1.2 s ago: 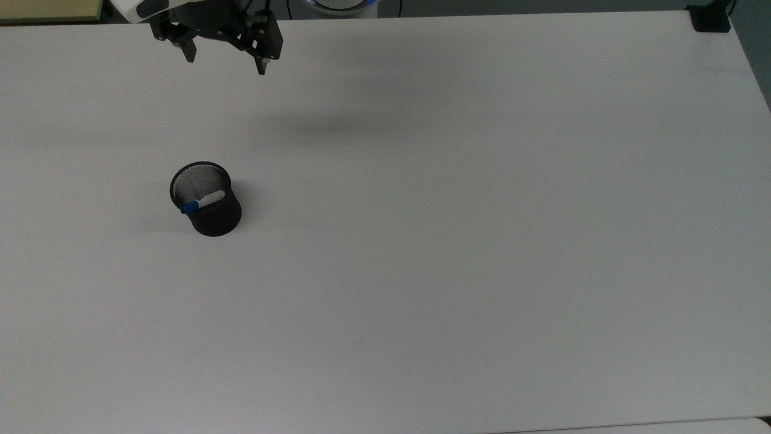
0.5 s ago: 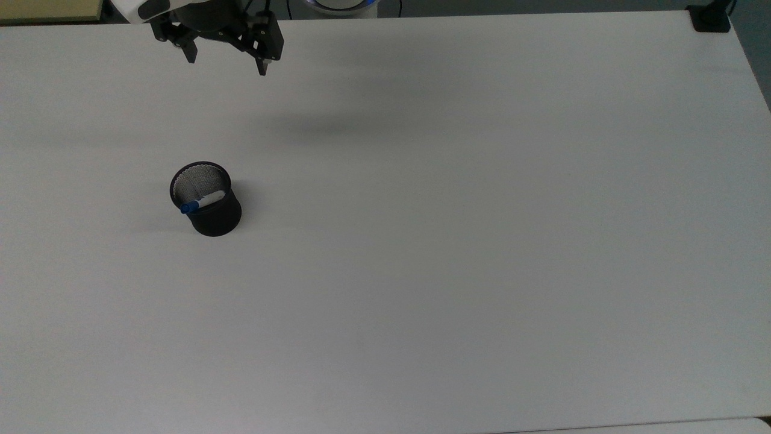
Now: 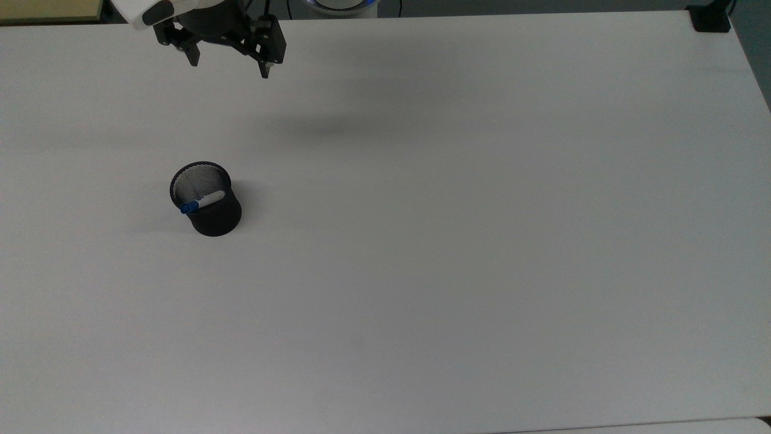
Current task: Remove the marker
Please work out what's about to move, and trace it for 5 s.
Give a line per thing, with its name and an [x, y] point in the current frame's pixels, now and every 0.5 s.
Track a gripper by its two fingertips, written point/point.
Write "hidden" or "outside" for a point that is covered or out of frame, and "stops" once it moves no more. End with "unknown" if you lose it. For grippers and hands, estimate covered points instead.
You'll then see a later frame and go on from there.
white marker with blue cap: [202, 203] [202, 203] [202, 203] [202, 203] [202, 203] [202, 203] [202, 202] [201, 199] [203, 161] [280, 125] [338, 128]
gripper: [199, 60]/[263, 71] [200, 69]/[264, 80] [182, 80]/[247, 92] [130, 110]/[193, 127] [134, 176]/[180, 189] [163, 190]/[202, 199] [176, 209]/[204, 215] [181, 212]/[191, 215] [151, 165]/[163, 167] [282, 128]/[293, 128] [334, 155]/[344, 154]

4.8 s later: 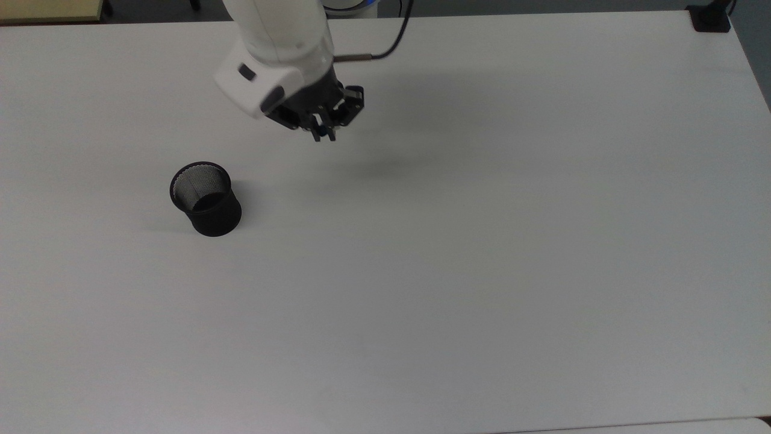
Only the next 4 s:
white marker with blue cap: [334, 117] [343, 140] [367, 156] [403, 157] [440, 155] [460, 153] stops
gripper: [320, 135]/[331, 134] [336, 165]/[346, 164] [324, 171]/[360, 169] [287, 143]/[347, 141] [240, 83]/[305, 85] [230, 82]/[294, 86] [224, 81]/[288, 86] [219, 80]/[283, 85] [216, 80]/[280, 85]

